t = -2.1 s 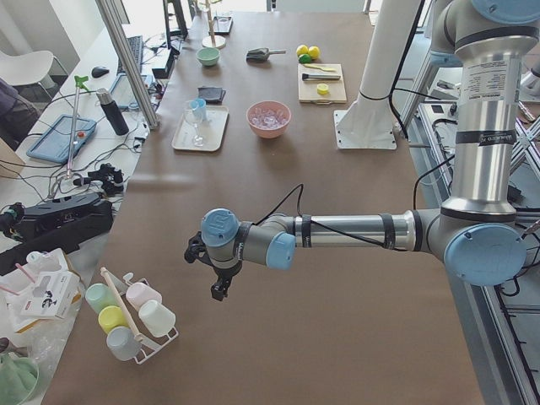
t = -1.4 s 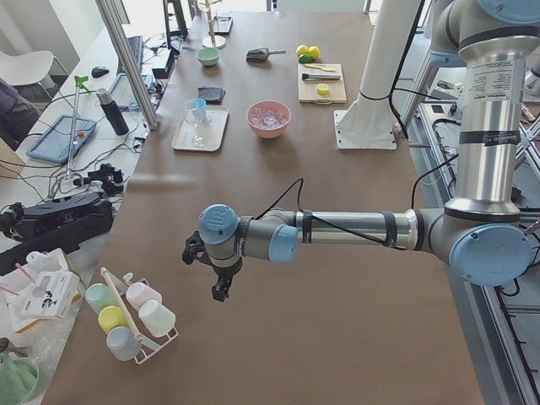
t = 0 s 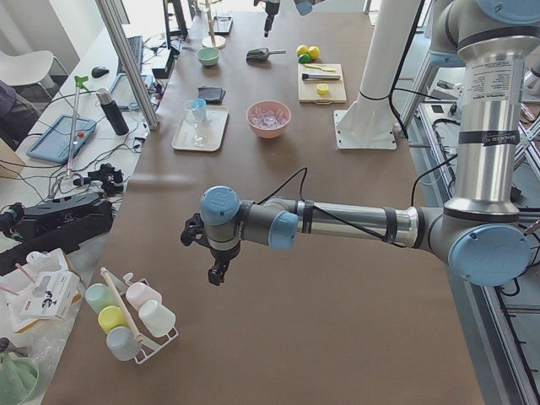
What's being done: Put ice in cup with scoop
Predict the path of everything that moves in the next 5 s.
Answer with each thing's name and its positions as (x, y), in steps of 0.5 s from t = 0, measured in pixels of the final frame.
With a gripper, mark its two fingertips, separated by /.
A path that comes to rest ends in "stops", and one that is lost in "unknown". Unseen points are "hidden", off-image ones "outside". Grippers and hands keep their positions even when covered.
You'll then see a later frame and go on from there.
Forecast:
metal scoop: (262, 55) (262, 55) (262, 55) (262, 55) (262, 55) (262, 50) (260, 41) (259, 37) (258, 40) (258, 44) (265, 56)
robot's left gripper: (221, 279)/(235, 252) (225, 250)/(242, 228) (232, 216)/(251, 200) (243, 185)/(263, 175) (250, 177)/(272, 171) (257, 171)/(277, 167) (256, 163)/(276, 160) (260, 157)/(280, 156) (264, 151)/(284, 150) (264, 148)/(283, 148) (259, 143)/(279, 144)
robot's right gripper: (268, 46)/(271, 39) (273, 53)/(276, 47) (276, 58)/(279, 51) (279, 63)/(281, 57) (281, 64)/(282, 62) (286, 63)/(286, 61) (283, 49)/(283, 47) (280, 37)/(279, 35) (280, 30)/(277, 29) (274, 33)/(271, 32) (277, 41)/(274, 40)

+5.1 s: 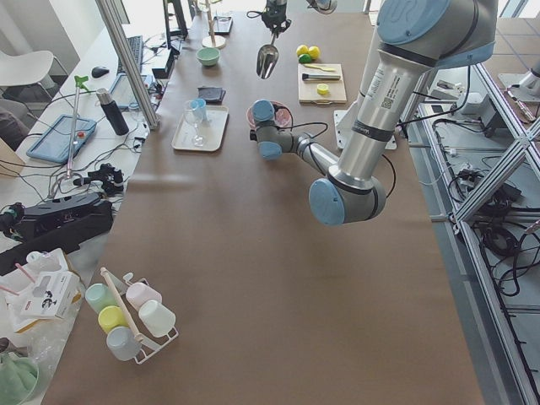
metal scoop: (267, 60) (275, 70) (276, 76) (275, 81) (273, 85) (272, 89) (271, 92) (270, 94) (271, 96) (270, 100) (270, 103)
robot's right gripper: (279, 43)/(275, 42) (285, 48)/(281, 48) (286, 57)/(282, 57) (285, 57)/(281, 56) (280, 64)/(276, 63) (278, 69)/(273, 68) (278, 73)/(274, 72) (279, 77)/(274, 76) (280, 81)/(276, 80) (280, 86)/(276, 85) (280, 90)/(276, 89)

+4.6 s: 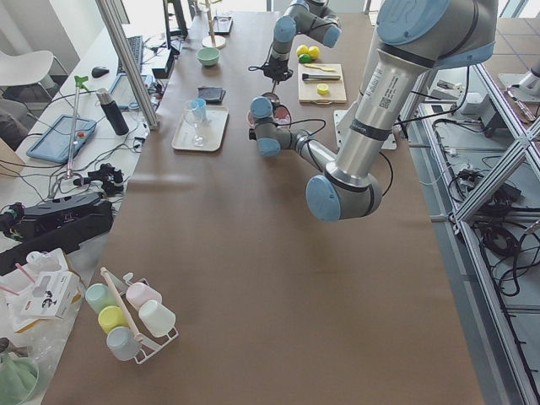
metal scoop: (270, 100) (270, 104) (270, 106) (270, 106) (270, 106) (270, 103) (269, 96) (256, 86) (236, 83) (216, 81) (211, 81)
robot's left gripper: (258, 142)/(277, 142) (258, 142)/(277, 142) (258, 142)/(277, 142) (258, 142)/(277, 142) (258, 142)/(277, 142) (258, 143)/(277, 143) (258, 142)/(277, 143) (258, 142)/(277, 142) (258, 142)/(277, 142) (255, 144)/(274, 144) (252, 152)/(272, 151)
robot's right gripper: (280, 88)/(276, 86) (280, 91)/(277, 90) (281, 98)/(277, 97) (283, 104)/(280, 103) (284, 100)/(280, 99) (284, 99)/(281, 98) (286, 95)/(283, 94) (277, 82)/(274, 81) (260, 76)/(257, 75) (243, 81)/(241, 79) (238, 80)/(236, 78)

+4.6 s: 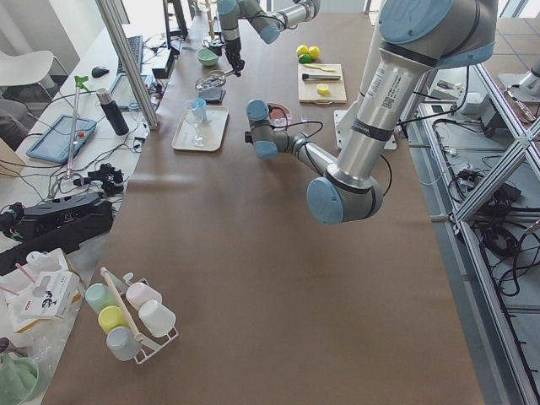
metal scoop: (212, 80) (210, 81) (209, 82) (209, 80) (209, 78) (209, 76) (210, 75) (216, 71) (221, 66) (234, 47) (246, 28)
robot's left gripper: (254, 145)/(273, 145) (253, 151)/(273, 151) (253, 149)/(273, 145) (247, 161)/(268, 154) (243, 173)/(261, 160) (219, 212)/(231, 191) (198, 260)/(204, 230) (217, 315)/(221, 282) (225, 328)/(228, 294) (228, 328)/(231, 294) (234, 335)/(235, 301)
robot's right gripper: (241, 81)/(239, 80) (239, 79)/(236, 77) (236, 76)/(234, 74) (235, 72)/(233, 70) (235, 69)/(232, 67) (234, 65)/(231, 63) (234, 64)/(231, 62) (235, 64)/(233, 62) (248, 58)/(246, 56) (259, 47)/(258, 45) (272, 38)/(272, 36)

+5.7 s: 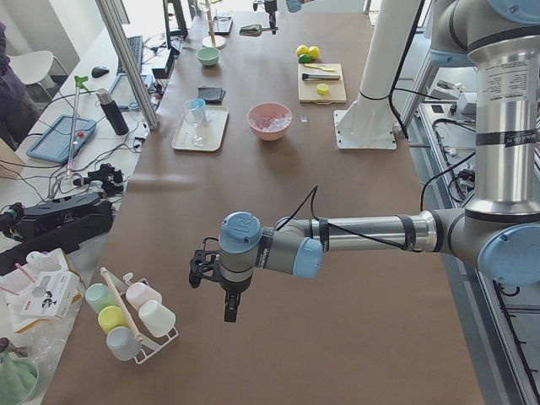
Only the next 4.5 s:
metal scoop: (253, 30) (253, 34) (253, 37) (252, 40) (254, 45) stops
robot's left gripper: (230, 316)/(235, 285) (227, 304)/(233, 274) (233, 289)/(238, 259) (239, 285)/(243, 256) (239, 284)/(244, 256) (239, 279)/(244, 251) (239, 275)/(245, 247) stops
robot's right gripper: (277, 42)/(277, 40) (277, 45)/(277, 44) (277, 49)/(277, 47) (275, 50)/(275, 48) (274, 50)/(274, 46) (271, 37)/(271, 31) (274, 22)/(275, 17) (277, 20)/(277, 14) stops

